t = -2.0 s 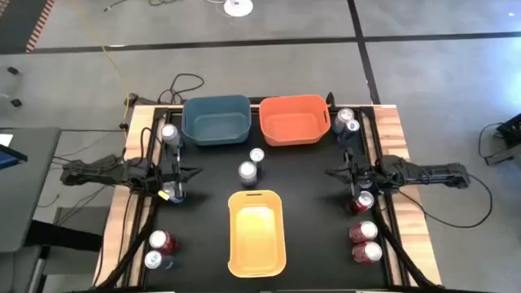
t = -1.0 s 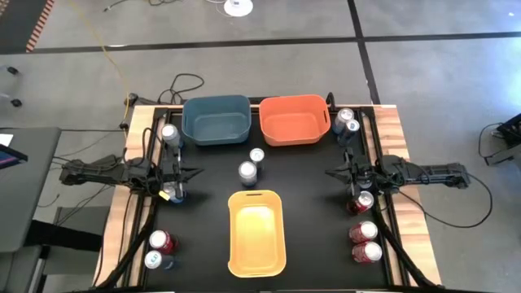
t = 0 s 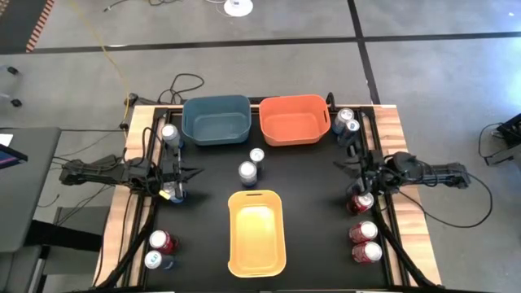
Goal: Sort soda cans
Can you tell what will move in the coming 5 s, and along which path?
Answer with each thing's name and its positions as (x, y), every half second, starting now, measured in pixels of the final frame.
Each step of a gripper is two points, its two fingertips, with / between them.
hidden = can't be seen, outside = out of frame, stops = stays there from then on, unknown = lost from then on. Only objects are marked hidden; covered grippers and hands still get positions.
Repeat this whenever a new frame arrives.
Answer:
silver soda can: (343, 121) (343, 121) (343, 121) (343, 121) (343, 121) (343, 121) (343, 121) (342, 122) (344, 120) (329, 97) (313, 106)
left gripper: (204, 168)/(204, 170) (201, 163)/(201, 164) (194, 149)/(199, 157) (187, 140)/(194, 150) (186, 133)/(192, 144) (189, 133)/(196, 144) (194, 134)/(200, 146) stops
right gripper: (333, 161)/(333, 164) (352, 132)/(349, 135) (351, 103)/(340, 112) (350, 107)/(334, 111) (351, 115)/(333, 117) (352, 116)/(333, 118) (352, 116)/(334, 118) (350, 119)/(332, 121) (353, 118)/(335, 120) (336, 101)/(320, 105) (321, 109)/(305, 114)

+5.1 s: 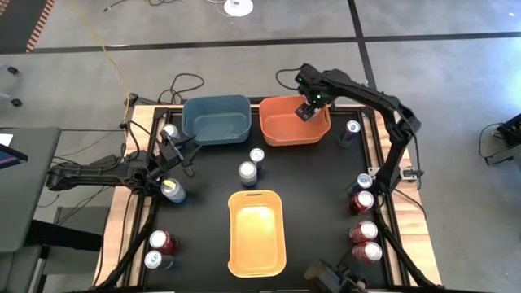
left gripper: (196, 135)/(203, 146) (197, 136)/(204, 147) (197, 136)/(203, 147) (195, 135)/(202, 146) (184, 134)/(192, 148) (171, 134)/(181, 152) (169, 133)/(178, 146) stops
right gripper: (317, 112)/(302, 117) (315, 114)/(300, 120) (315, 112)/(303, 118) (317, 107)/(309, 113) (315, 113)/(314, 124) (310, 121)/(318, 135) (309, 123)/(319, 137) stops

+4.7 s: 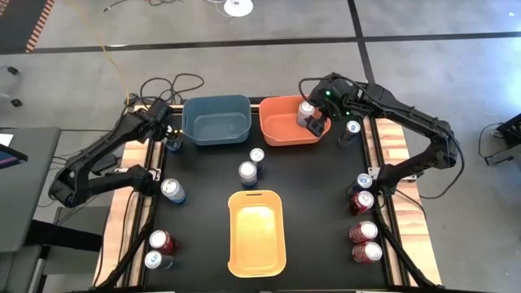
blue and white soda can: (171, 138) (173, 141) (187, 137) (222, 148) (251, 150) (256, 149) stops
left gripper: (168, 136)/(177, 146) (171, 137)/(176, 149) (184, 133)/(181, 151) (220, 134)/(208, 149) (237, 135)/(225, 151) (238, 142)/(225, 155) (238, 153)/(223, 162) (241, 165)/(222, 172) (245, 174)/(224, 181) (244, 175)/(224, 181) (238, 174)/(219, 179)
right gripper: (306, 120)/(318, 135) (305, 125)/(317, 141) (294, 127)/(313, 162) (282, 130)/(304, 168) (284, 134)/(306, 170) (291, 133)/(306, 168) (290, 149)/(307, 172) (289, 163)/(308, 178) (287, 168)/(308, 183) (287, 168)/(308, 183) (282, 166)/(305, 182)

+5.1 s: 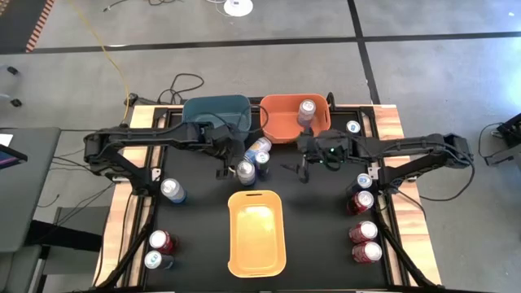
silver soda can: (246, 173) (247, 173) (248, 173) (249, 173) (249, 174) (248, 175) (248, 175) (248, 175) (250, 176) (255, 178) (258, 178)
left gripper: (237, 173)/(218, 178) (236, 174)/(218, 180) (237, 175)/(221, 181) (237, 175)/(221, 181) (236, 178)/(220, 183) (236, 182)/(219, 186) (235, 183)/(219, 188) (234, 185)/(218, 189) (232, 191)/(216, 194) (234, 195)/(219, 197) (236, 196)/(222, 198)
right gripper: (281, 165)/(304, 181) (259, 168)/(277, 179) (250, 173)/(268, 184) (250, 175)/(268, 185) (254, 174)/(271, 184) (270, 174)/(287, 186) (273, 172)/(291, 186) (265, 167)/(281, 180) (267, 167)/(284, 180) (268, 175)/(288, 188) (269, 179)/(289, 190)

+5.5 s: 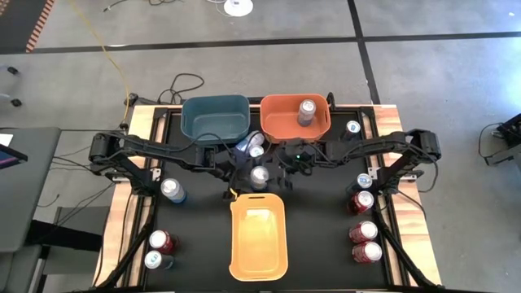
silver soda can: (259, 178) (260, 178) (264, 178) (265, 178) (267, 177) (287, 153) (306, 129) stops
left gripper: (238, 196)/(224, 198) (237, 196)/(223, 199) (240, 198)/(227, 200) (241, 198)/(228, 201) (243, 198)/(230, 201) (244, 190)/(230, 197) (246, 181)/(231, 192) (246, 179)/(231, 191) (246, 179)/(231, 190) (246, 173)/(231, 187) (244, 170)/(230, 183)
right gripper: (269, 180)/(290, 190) (270, 181)/(291, 188) (267, 181)/(290, 190) (263, 181)/(287, 192) (260, 181)/(284, 195) (280, 156)/(298, 170) (301, 130)/(312, 146) (303, 128)/(312, 142) (301, 129)/(310, 142) (302, 123)/(313, 140) (299, 131)/(316, 150)

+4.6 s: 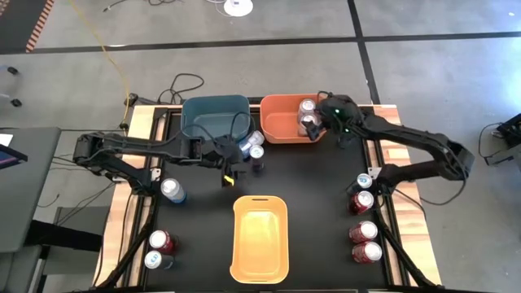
blue and white soda can: (250, 143) (250, 144) (250, 144) (252, 144) (253, 145) (255, 145) (252, 149) (249, 153) (244, 160) (240, 166) (240, 165)
left gripper: (246, 172)/(231, 186) (243, 169)/(230, 182) (241, 161)/(230, 174) (242, 158)/(234, 173) (243, 154)/(238, 171) (244, 151)/(242, 169) (242, 152)/(237, 172) (240, 154)/(233, 175) (236, 160)/(227, 182) (232, 168)/(224, 191) (232, 169)/(225, 193)
right gripper: (302, 122)/(314, 140) (298, 133)/(317, 152) (298, 128)/(313, 164) (298, 128)/(313, 164) (298, 128)/(313, 164) (299, 128)/(313, 164) (297, 135)/(313, 165) (294, 142)/(313, 165) (293, 146)/(313, 166) stops

